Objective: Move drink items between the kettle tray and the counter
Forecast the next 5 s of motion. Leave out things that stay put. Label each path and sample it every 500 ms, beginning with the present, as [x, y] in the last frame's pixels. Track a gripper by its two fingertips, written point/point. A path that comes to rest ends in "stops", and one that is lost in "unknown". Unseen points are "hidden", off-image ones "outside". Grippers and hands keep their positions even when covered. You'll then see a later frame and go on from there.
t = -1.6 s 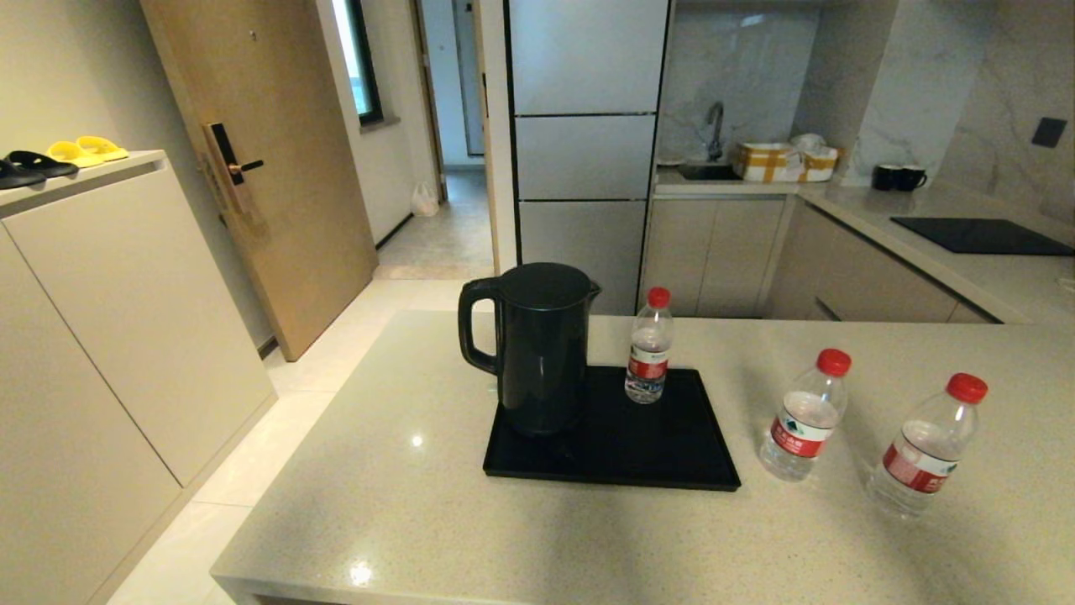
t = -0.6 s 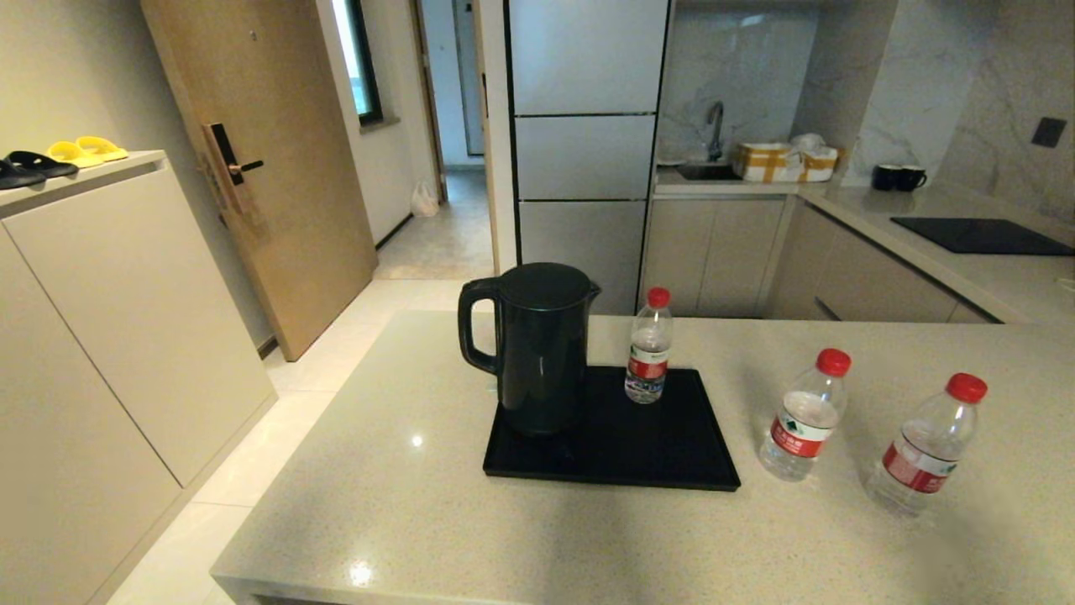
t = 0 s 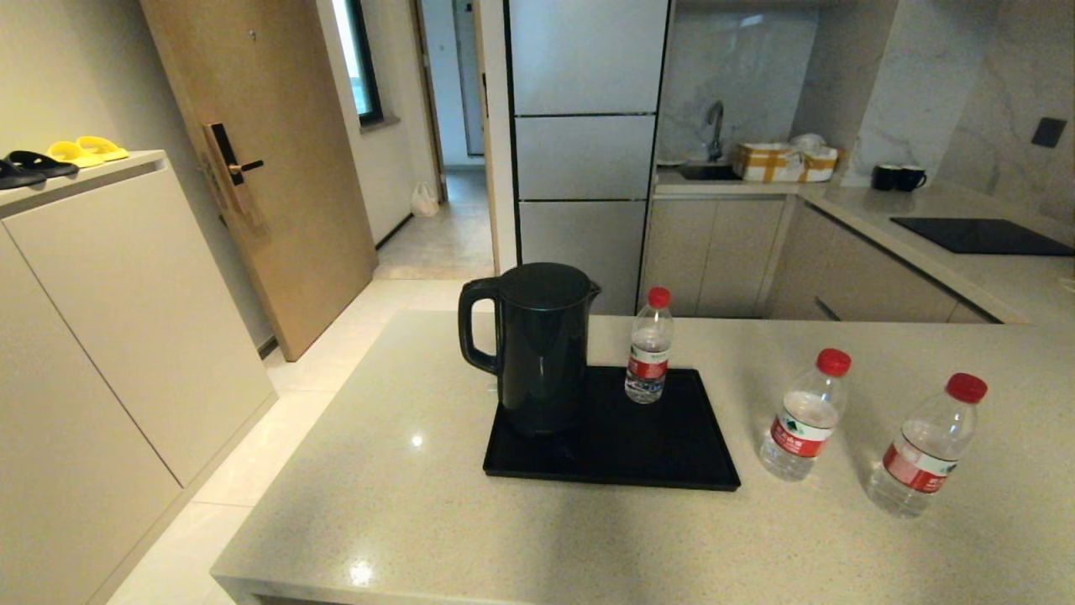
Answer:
red-capped water bottle: [805, 418] [805, 418] [805, 418] [805, 418] [805, 418] [804, 416] [805, 412] [776, 382] [716, 347] [688, 347] [691, 356]
robot's right gripper: [1073, 456]/outside [825, 503]/[827, 502] [771, 476]/[809, 471] [768, 472]/[831, 472] [755, 433]/[825, 437] [743, 422]/[813, 427] [765, 422]/[805, 426] [743, 404]/[779, 405] [663, 349]/[697, 346] [659, 370]/[689, 367] [661, 381]/[694, 379]

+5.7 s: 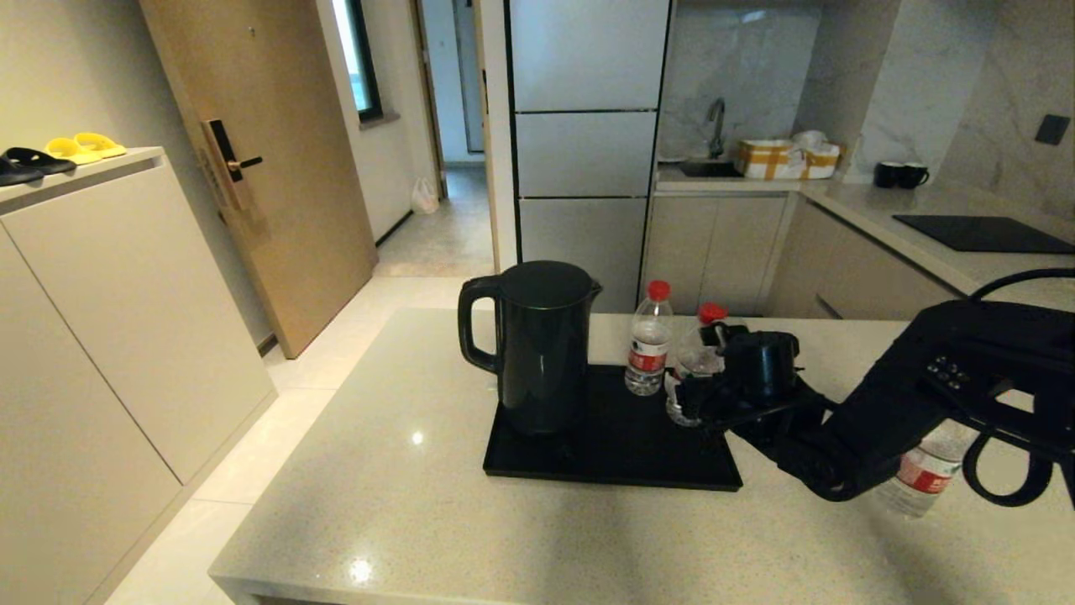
red-capped water bottle: [924, 449] [924, 449] [924, 449] [924, 448] [925, 446] [932, 441] [934, 433] [928, 426] [922, 423] [800, 394] [678, 365]
robot's right gripper: [660, 399]/[716, 393] [694, 405]/[748, 401] [825, 469]/[827, 469] [885, 493]/[908, 502] [882, 496]/[961, 525] [889, 478]/[984, 517] [854, 457]/[943, 488] [874, 447]/[931, 469] [867, 450]/[910, 465] [717, 400]/[756, 398] [648, 382]/[682, 379]

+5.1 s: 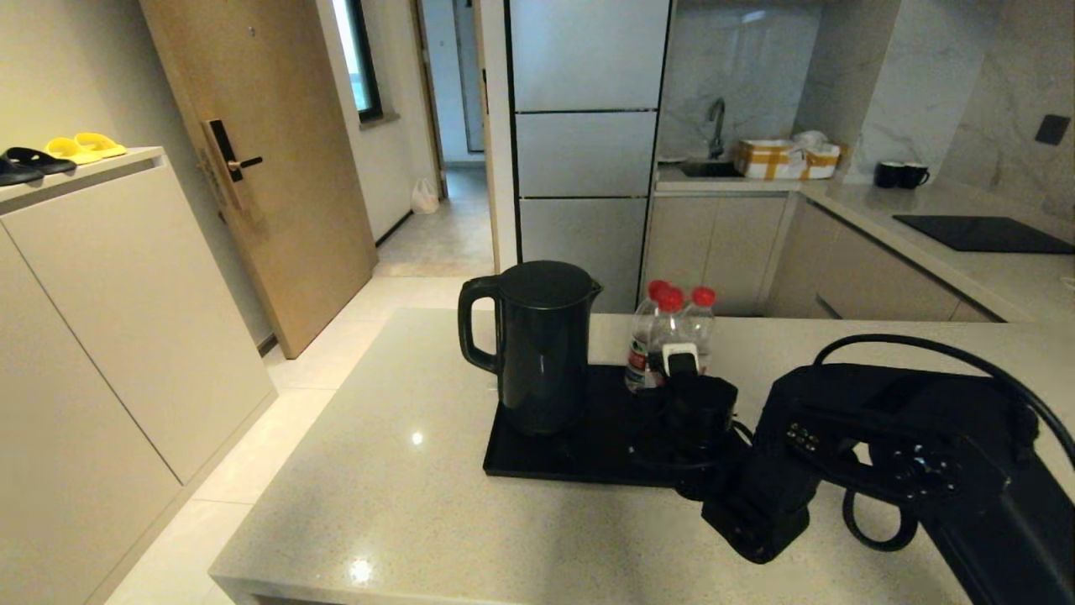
red-capped water bottle: [662, 361] [643, 387] [660, 393] stops
robot's right gripper: [643, 387]/[676, 384] [627, 415]/[658, 411] [623, 421]/[673, 416] [628, 446]/[692, 439] [692, 438]/[739, 432] [1021, 385]/[1026, 385] outside outside outside stops

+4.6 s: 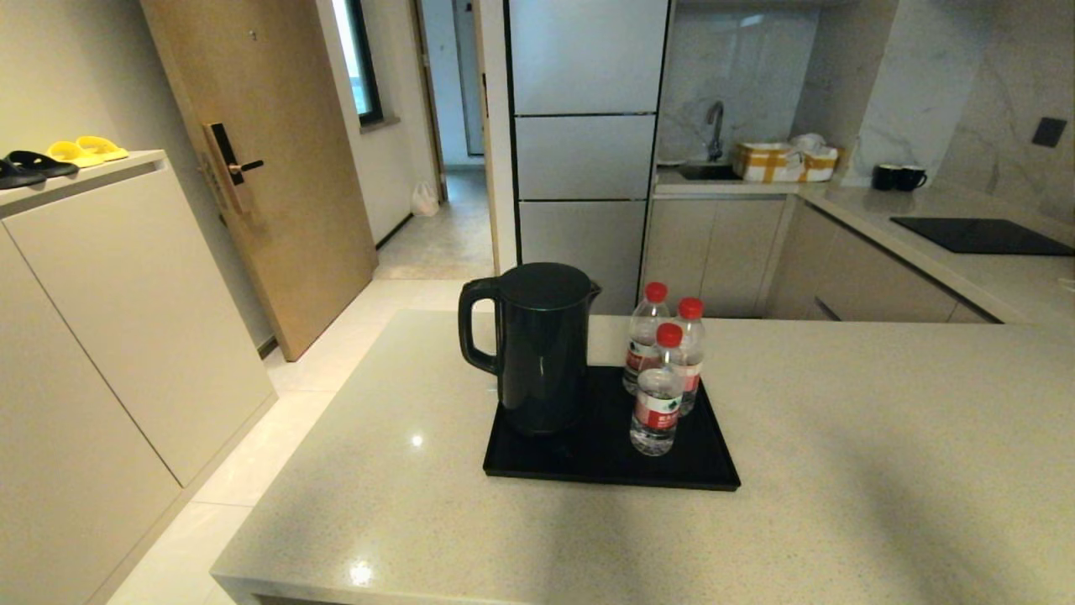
robot's right gripper: outside outside outside [1052, 577]/[1053, 575] [824, 444]/[825, 443] [679, 420]/[681, 419] [658, 435]/[668, 431] [644, 439]/[686, 423] [635, 416]/[690, 401] [626, 419]/[683, 404] [617, 405]/[675, 391]

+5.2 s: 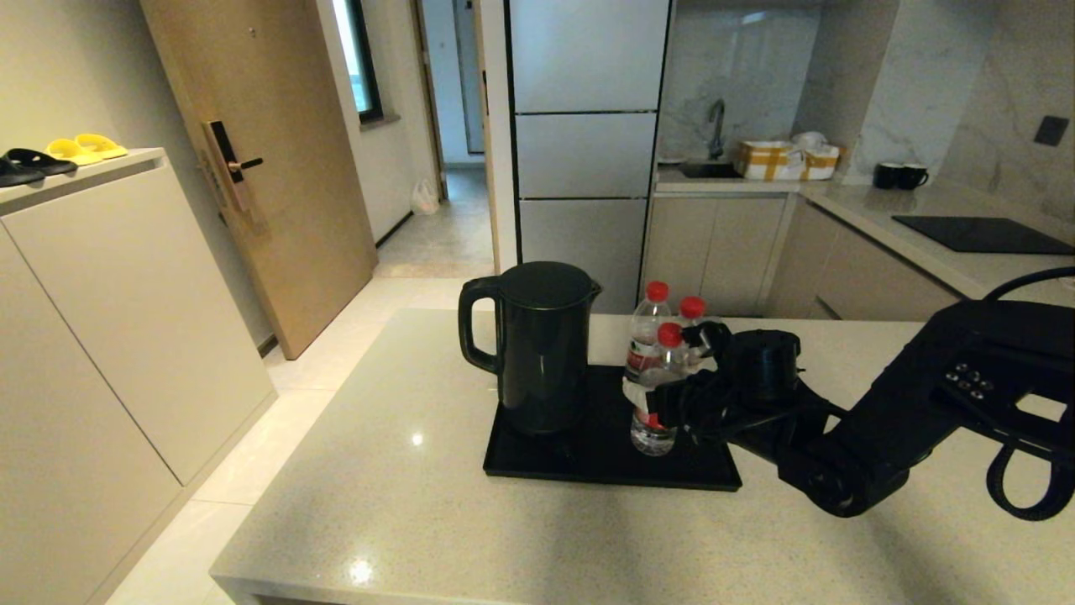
red-capped water bottle: [660, 393] [662, 392] [734, 390] [824, 389] [885, 396] [900, 416] [916, 436] [922, 444] stops
robot's right gripper: [616, 404]/[674, 391] [622, 406]/[670, 394] [635, 400]/[663, 394] [711, 379]/[746, 375] [882, 412]/[926, 419] [885, 440]/[936, 451] [871, 456]/[946, 473] [865, 471]/[949, 488] [896, 446]/[995, 457] [1012, 274]/outside outside

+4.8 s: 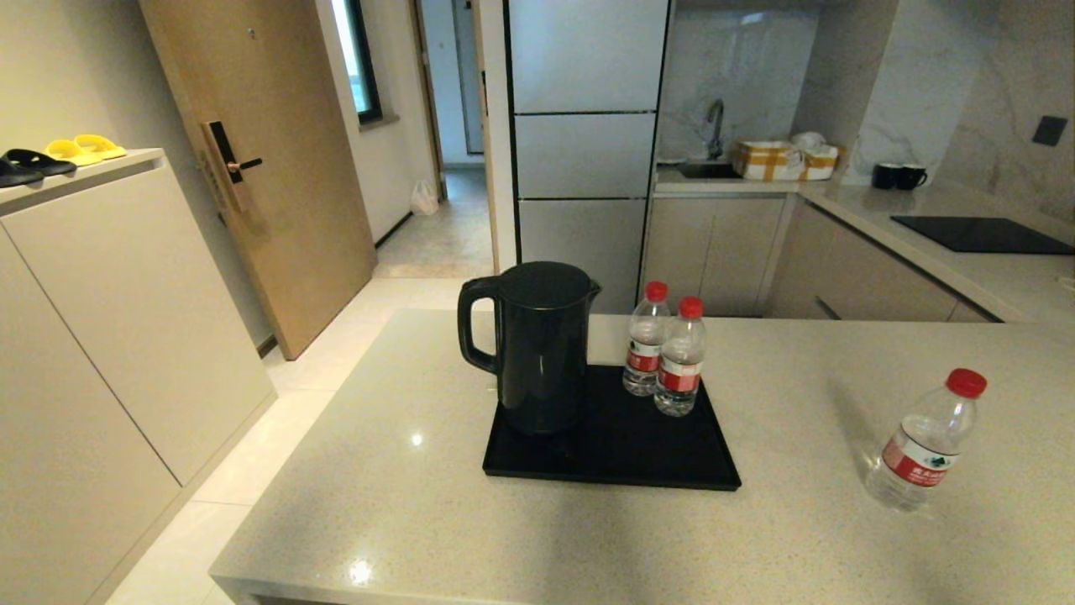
robot's left gripper: outside outside outside outside outside outside [87, 488]/[92, 490] [358, 368]/[361, 369] [447, 339]/[449, 340] [442, 355]/[471, 365] [437, 351]/[486, 367]

